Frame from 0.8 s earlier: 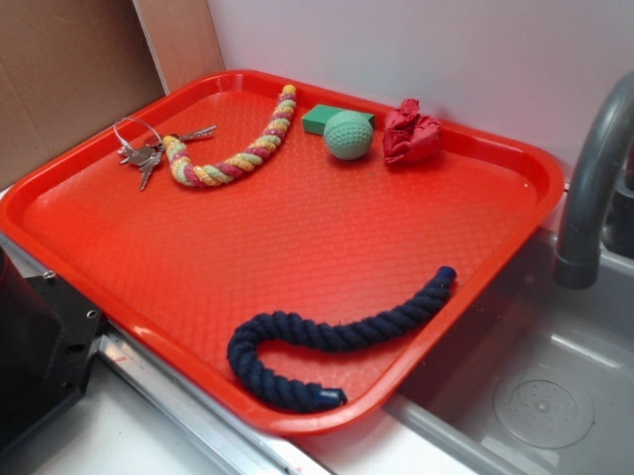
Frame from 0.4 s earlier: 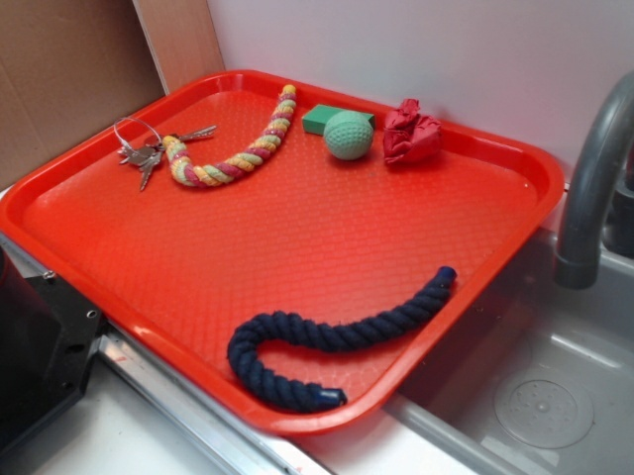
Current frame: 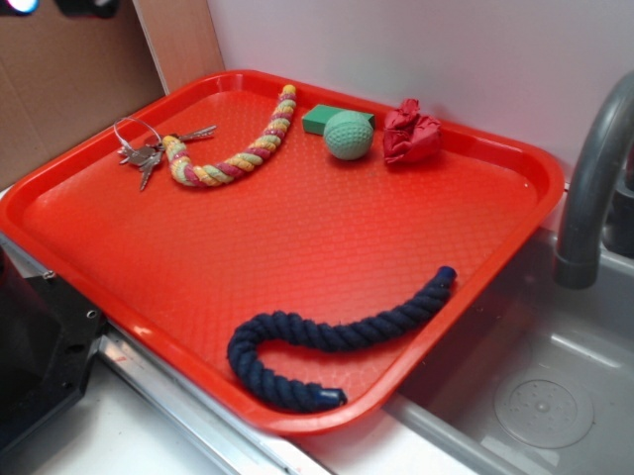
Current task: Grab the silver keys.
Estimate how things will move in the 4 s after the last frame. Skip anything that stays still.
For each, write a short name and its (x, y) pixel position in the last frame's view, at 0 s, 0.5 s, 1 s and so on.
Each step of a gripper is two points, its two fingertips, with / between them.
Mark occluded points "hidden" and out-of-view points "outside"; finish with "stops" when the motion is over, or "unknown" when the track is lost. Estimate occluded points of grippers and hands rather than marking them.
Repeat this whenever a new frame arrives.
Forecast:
silver keys on a wire loop: (153, 152) (153, 152) (153, 152) (153, 152) (153, 152) (150, 147) (137, 123) (125, 98) (117, 83)
robot's right gripper: (29, 12)/(96, 14) (64, 117)/(128, 114) (74, 155)/(130, 152) (92, 126)/(148, 117) (93, 139)/(149, 133) (113, 144)/(157, 142) (131, 153)/(150, 152) (116, 106)/(131, 107) (115, 7)/(127, 7)

